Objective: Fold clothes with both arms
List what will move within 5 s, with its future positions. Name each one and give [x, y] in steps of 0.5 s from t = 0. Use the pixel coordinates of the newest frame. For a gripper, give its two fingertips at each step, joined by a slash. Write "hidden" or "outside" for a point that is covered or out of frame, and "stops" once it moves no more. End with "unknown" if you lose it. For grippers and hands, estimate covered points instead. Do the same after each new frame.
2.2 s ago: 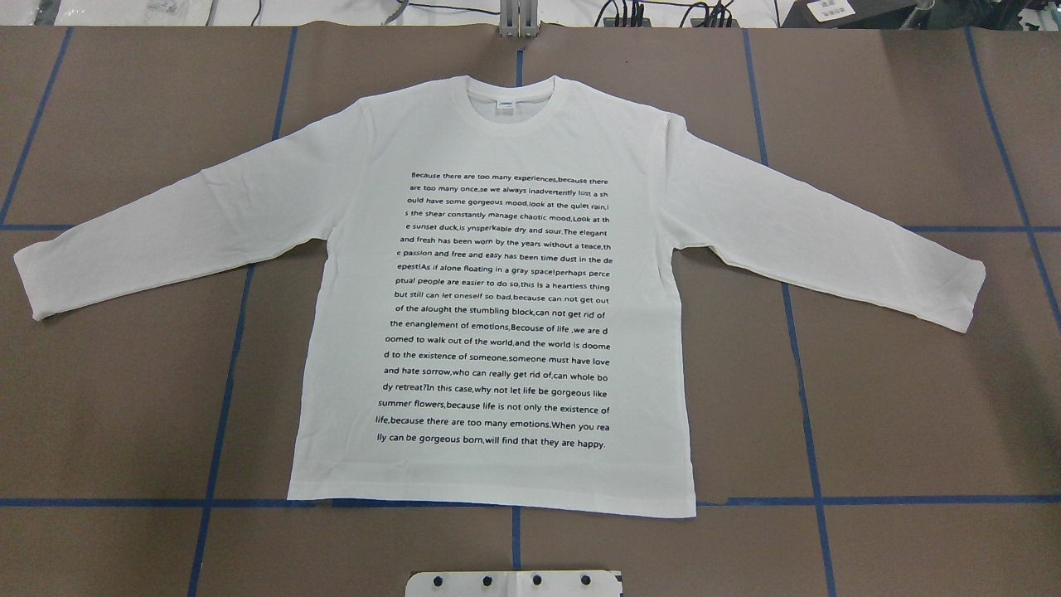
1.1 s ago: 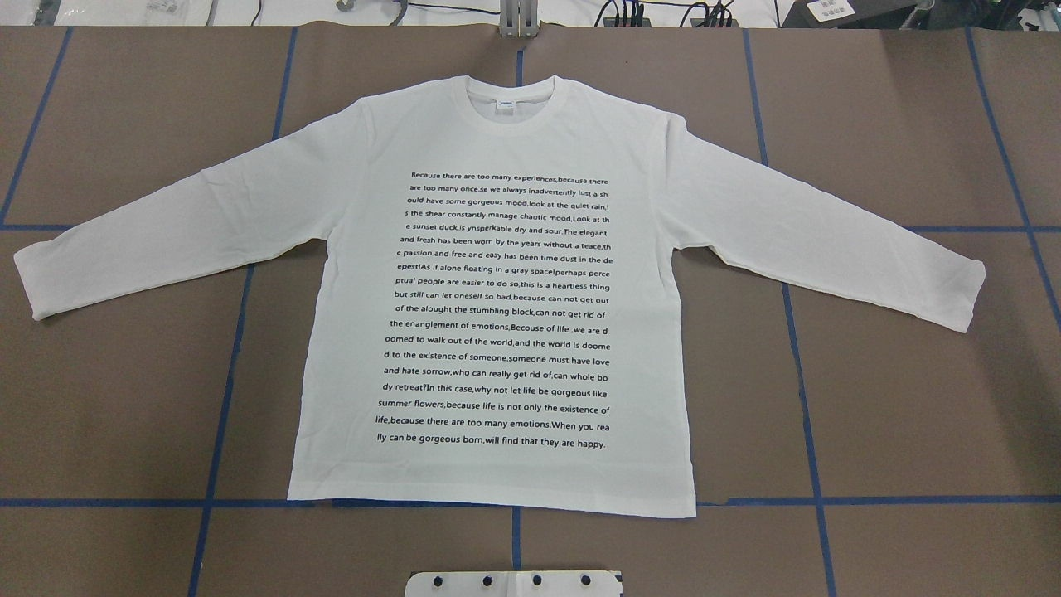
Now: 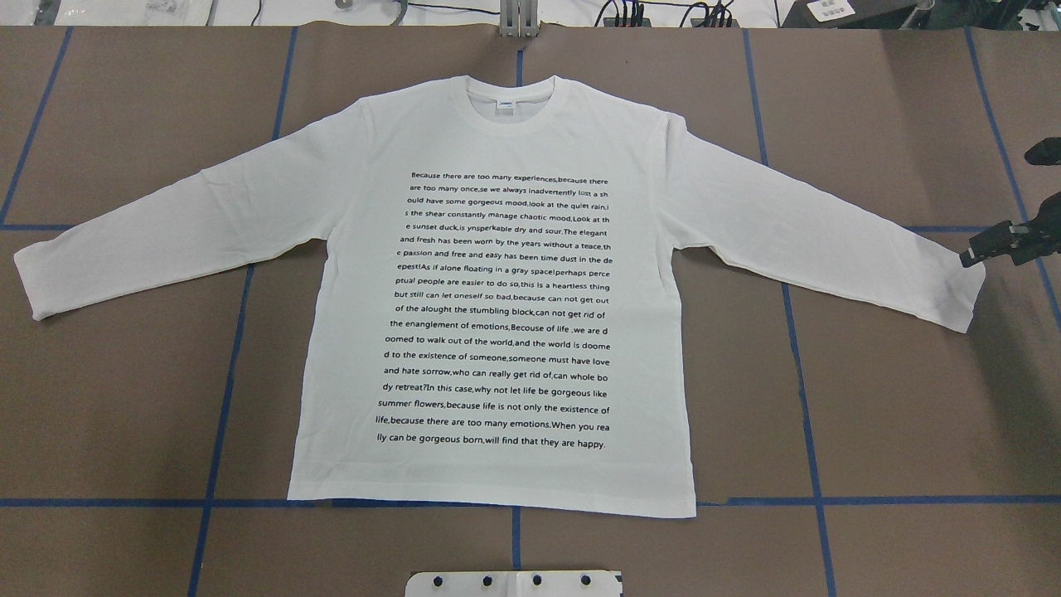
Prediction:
white long-sleeved shirt: [494, 285] [494, 285] [494, 285] [490, 285] [482, 285] [473, 285] [462, 287] stops
robot's right gripper: [963, 262]/[1011, 260] [950, 266]/[994, 264] [964, 272]/[976, 272] [956, 255]/[957, 255] [867, 215]/[868, 216] [655, 170]/[657, 171] [465, 141]/[466, 142] [386, 181]/[387, 182] [369, 193]/[370, 194] [355, 205]/[356, 206] [340, 190]/[371, 211]

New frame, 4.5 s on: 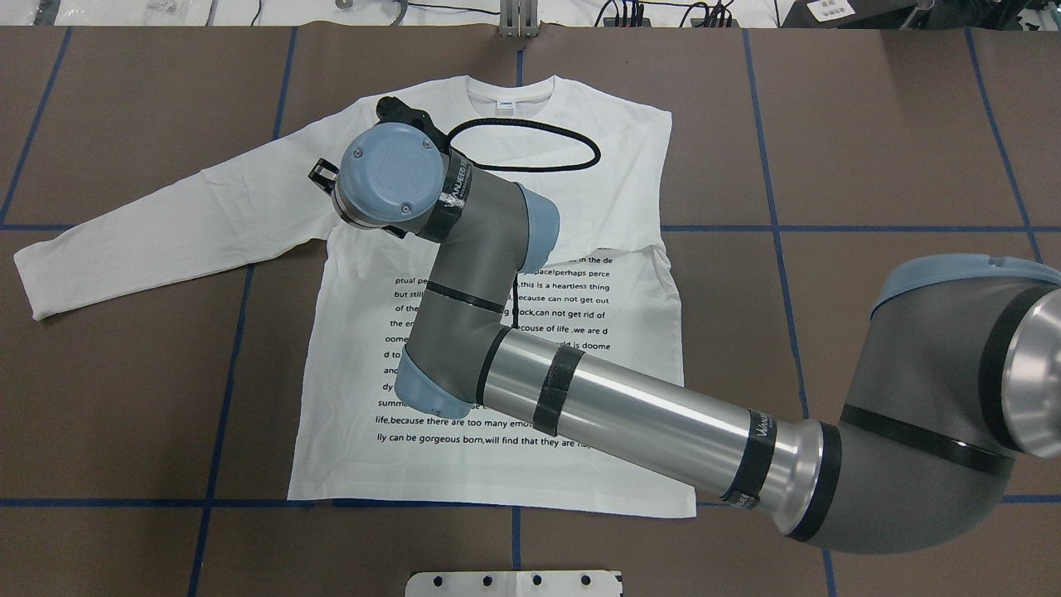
robot's left gripper: outside outside outside outside [3, 254]/[44, 261] [11, 268]/[48, 273] [13, 272]/[45, 276] [17, 274]/[42, 277] [35, 271]/[35, 271] [40, 257]/[41, 257] [15, 232]/[47, 237]
robot's right gripper: [355, 205]/[356, 206] [340, 190]/[371, 211] [357, 173]/[410, 214] [446, 181]/[495, 225] [526, 180]/[572, 226] [532, 181]/[578, 226] stops

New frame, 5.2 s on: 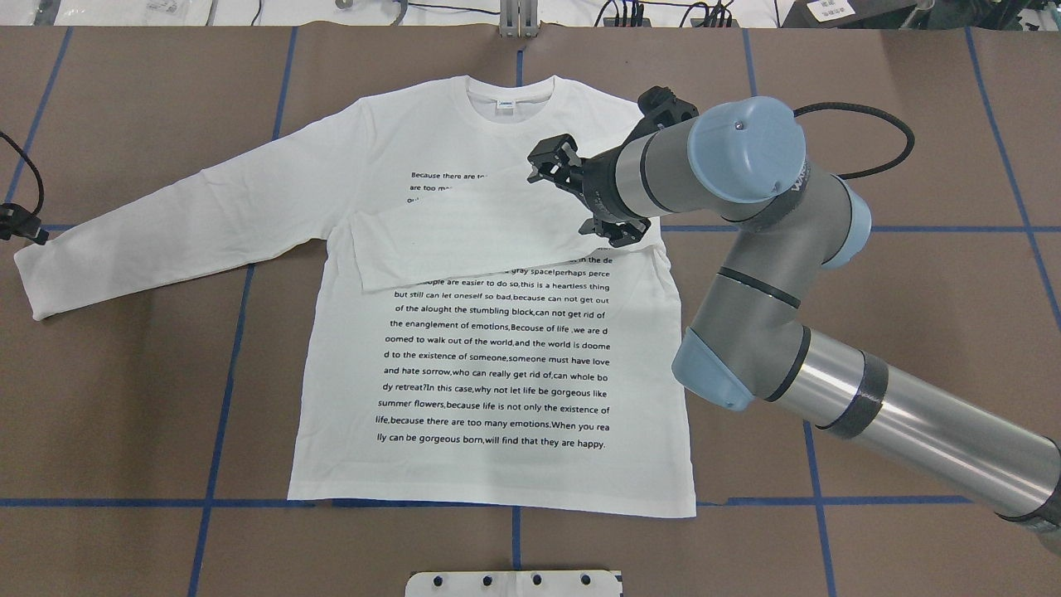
white long-sleeved shirt: [456, 290] [456, 290] [456, 290] [456, 290] [456, 290] [456, 290] [456, 290] [456, 290] [464, 291] [479, 294] [495, 299]
robot's left gripper: [12, 234]/[45, 239] [8, 239]/[41, 244] [4, 244]/[38, 248] [5, 244]/[38, 248] [10, 255]/[41, 260] [8, 260]/[38, 265] [13, 263]/[38, 267] [34, 263]/[35, 263] [81, 237]/[82, 237] [288, 216]/[289, 215] [511, 202]/[512, 201]
robot's right gripper: [535, 178]/[581, 225] [536, 180]/[582, 227] [536, 180]/[583, 227] [536, 180]/[582, 227] [536, 181]/[582, 228] [535, 179]/[582, 227] [536, 177]/[583, 226] [541, 180]/[588, 228] [562, 178]/[608, 227] [683, 143]/[731, 189] [800, 133]/[849, 174]

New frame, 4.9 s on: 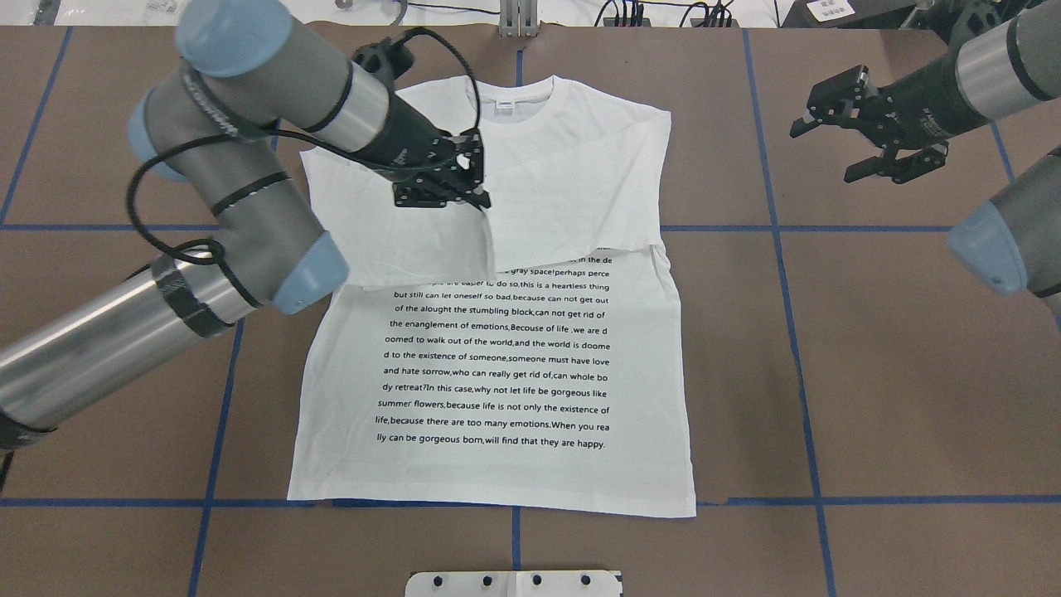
robot's left gripper: [480, 206]/[481, 205] [620, 222]/[621, 222] [663, 263]/[664, 263] [660, 270]/[676, 261] [607, 268]/[649, 245] [488, 247]/[529, 232] [416, 213]/[456, 199] [408, 210]/[449, 196] stops
robot's right gripper: [790, 133]/[839, 175] [821, 128]/[870, 170] [830, 128]/[879, 170] [831, 130]/[880, 172] [766, 162]/[814, 207] [677, 301]/[726, 348] [646, 431]/[699, 473] [653, 464]/[701, 507] [656, 479]/[701, 521] [660, 489]/[697, 525] [677, 502]/[683, 508]

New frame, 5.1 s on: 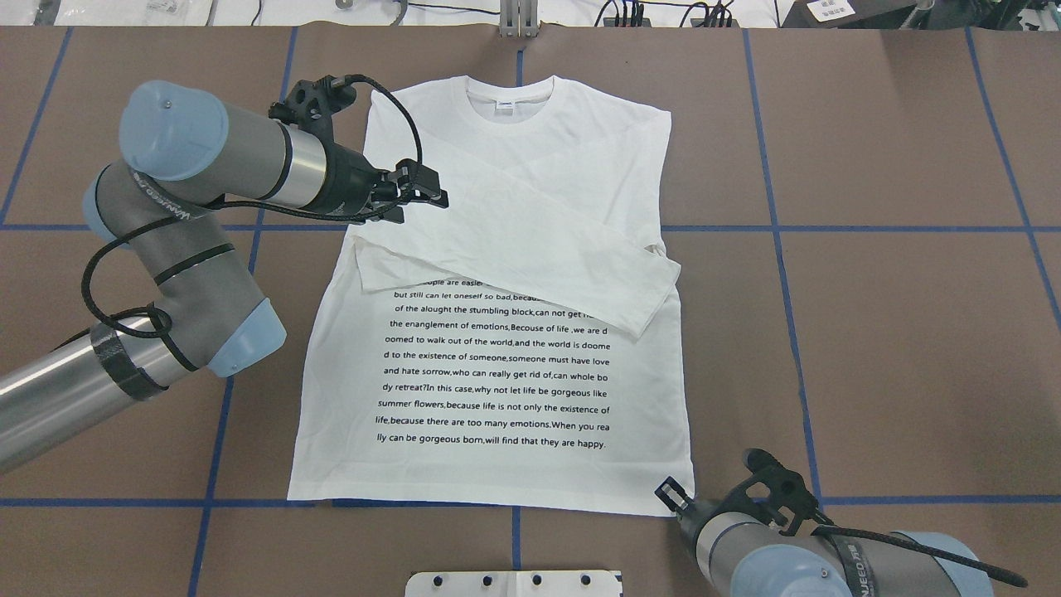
white long-sleeved shirt: [502, 303] [502, 303] [502, 303] [502, 303] [502, 303] [502, 303] [502, 303] [502, 303] [503, 317] [505, 337] [506, 338]
robot's left gripper: [406, 215]/[447, 201] [370, 245]/[410, 229] [337, 375]/[381, 360] [293, 437]/[341, 422] [273, 470]/[324, 454] [280, 494]/[327, 480] [287, 494]/[318, 484] [303, 493]/[303, 493] [315, 524]/[315, 523] [319, 555]/[320, 555] [314, 511]/[315, 510]
robot's right gripper: [678, 503]/[682, 507] [675, 504]/[677, 505] [673, 500]/[674, 502] [672, 495]/[673, 497] [672, 494]/[673, 496] [672, 494]/[673, 496] [671, 494]/[672, 496] [669, 495]/[670, 496] [680, 510]/[681, 511] [704, 532]/[706, 534] [712, 484]/[713, 485]

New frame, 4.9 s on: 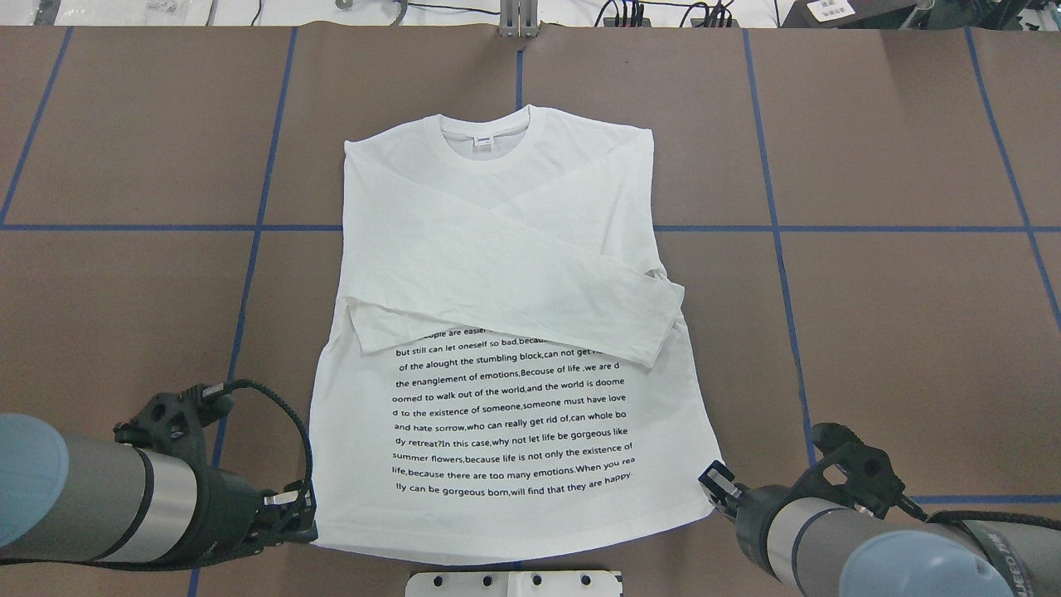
white long-sleeved shirt: [506, 347] [505, 295] [503, 253] [501, 235] [499, 218] stops
robot's left gripper: [313, 527]/[314, 527] [342, 335]/[342, 334] [329, 209]/[329, 208] [316, 141]/[317, 141] [331, 130]/[331, 130] [336, 131]/[336, 131] [339, 130]/[339, 130] [328, 132]/[345, 127] [311, 118]/[331, 112] stops
robot's right gripper: [715, 495]/[716, 496] [682, 364]/[684, 366] [676, 233]/[677, 234] [663, 160]/[664, 161] [662, 147]/[663, 148] [662, 146]/[664, 146] [663, 144]/[665, 144] [656, 135]/[662, 139] [645, 119]/[675, 143] [657, 215]/[689, 244] [651, 268]/[684, 302]

